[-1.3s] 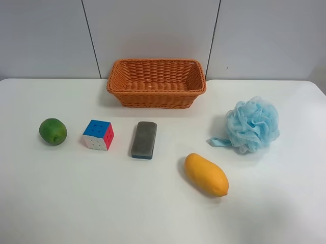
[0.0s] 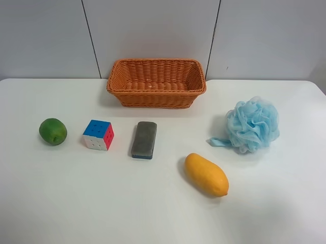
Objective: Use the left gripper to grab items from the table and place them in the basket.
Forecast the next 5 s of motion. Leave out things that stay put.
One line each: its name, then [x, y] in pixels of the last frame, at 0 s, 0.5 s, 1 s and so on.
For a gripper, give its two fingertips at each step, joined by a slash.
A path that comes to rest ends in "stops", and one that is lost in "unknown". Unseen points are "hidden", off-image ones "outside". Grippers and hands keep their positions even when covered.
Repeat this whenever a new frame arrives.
Rubik's cube: [98, 135] [98, 135] [98, 135] [98, 135] [98, 135] [94, 130] [103, 101] [121, 60] [131, 66] [140, 78] [145, 84]
black robot gripper: outside [11, 100]/[53, 102] [60, 117]/[103, 120] [75, 131]/[114, 135] [81, 135]/[112, 140] [79, 129]/[107, 135] [87, 99]/[116, 105] [105, 58]/[133, 63] [113, 61]/[143, 64] [119, 71]/[151, 71] [100, 73]/[136, 75]

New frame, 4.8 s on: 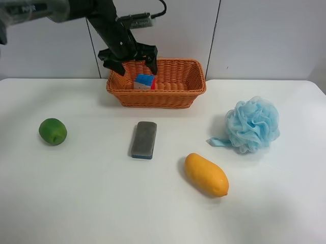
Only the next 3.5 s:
black robot gripper: [123, 76]/[155, 75] [74, 71]/[115, 75] [26, 65]/[75, 74] outside outside outside outside outside

